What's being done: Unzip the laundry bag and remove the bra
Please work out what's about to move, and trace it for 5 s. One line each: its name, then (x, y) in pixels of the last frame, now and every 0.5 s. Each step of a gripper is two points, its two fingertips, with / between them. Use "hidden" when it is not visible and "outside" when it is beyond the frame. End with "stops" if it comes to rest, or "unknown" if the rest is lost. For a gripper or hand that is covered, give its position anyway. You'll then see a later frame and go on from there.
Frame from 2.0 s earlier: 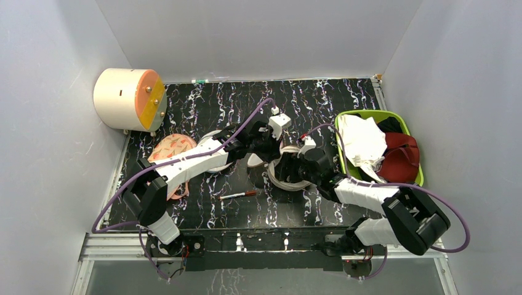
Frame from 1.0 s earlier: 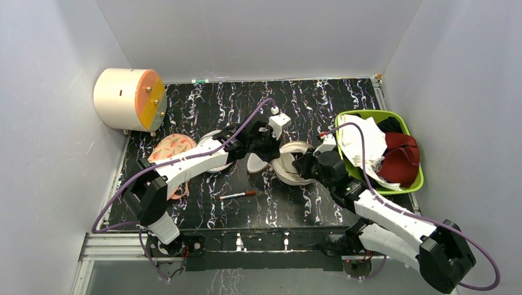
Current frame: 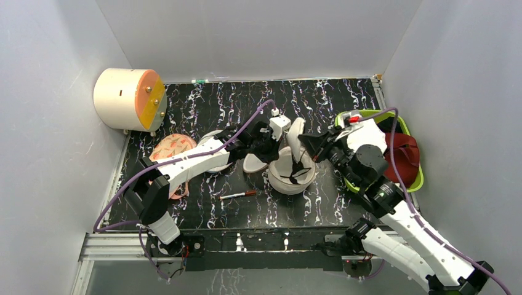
white bra with black straps: (295, 152) (313, 131) (337, 110) (362, 100) (389, 108) (396, 100) (419, 93) (418, 98) (405, 110) (391, 125) (386, 151)
robot's right gripper: (300, 135)/(300, 135) (328, 103)/(328, 103) (355, 67)/(355, 67) (409, 36)/(409, 36) (398, 42)/(398, 42) (425, 42)/(425, 42) (463, 30)/(463, 30) (458, 45)/(458, 45) (429, 57)/(429, 57) (385, 81)/(385, 81) (385, 127)/(385, 127)

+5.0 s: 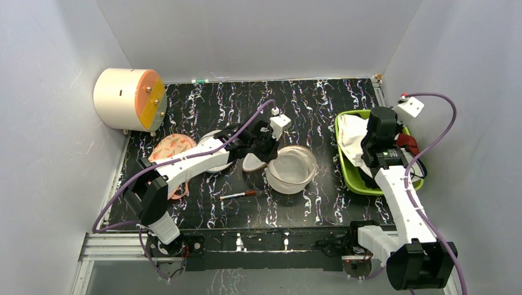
round white mesh laundry bag with beige trim: (286, 169) (286, 169) (286, 169) (284, 168) (280, 168) (278, 168) (278, 169) (276, 168) (288, 180) (287, 179) (287, 176)
robot's left gripper: (277, 157)/(277, 157) (277, 157)/(277, 157) (277, 157)/(277, 157) (277, 156)/(278, 157) (267, 146)/(280, 157) (216, 121)/(241, 129) (188, 113)/(217, 114) (181, 111)/(209, 110) (182, 113)/(209, 111) (194, 112)/(220, 112) (250, 124)/(268, 130)
robot's right gripper: (386, 122)/(386, 122) (375, 138)/(375, 138) (364, 140)/(372, 145) (343, 121)/(364, 131) (318, 130)/(337, 135) (280, 143)/(299, 141) (235, 158)/(252, 150) (238, 177)/(250, 166) (254, 171)/(255, 170) (259, 157)/(259, 157) (271, 149)/(271, 149)

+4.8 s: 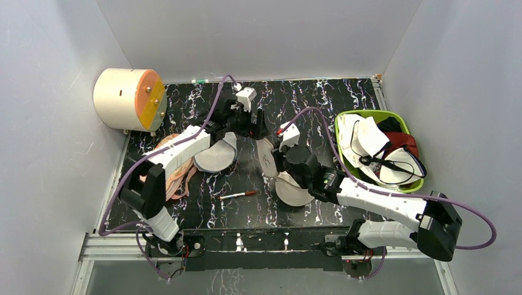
round white mesh laundry bag with beige trim: (286, 177) (287, 176) (287, 170) (283, 163) (267, 150) (268, 151) (271, 161) (269, 165) stops
robot's left gripper: (252, 128)/(269, 133) (247, 134)/(266, 137) (257, 138)/(270, 137) (261, 137)/(262, 137) (244, 119)/(244, 119) (260, 139)/(260, 139) (272, 164)/(272, 164) (270, 183)/(270, 184) (272, 167)/(279, 190) (213, 108)/(238, 118) (162, 106)/(189, 104)
robot's right gripper: (272, 150)/(272, 150) (269, 150)/(269, 150) (262, 145)/(262, 145) (255, 149)/(266, 143) (269, 137)/(295, 130) (303, 130)/(328, 132) (322, 124)/(347, 127) (327, 129)/(352, 132) (326, 128)/(351, 131) (321, 127)/(346, 128) (312, 131)/(337, 127)

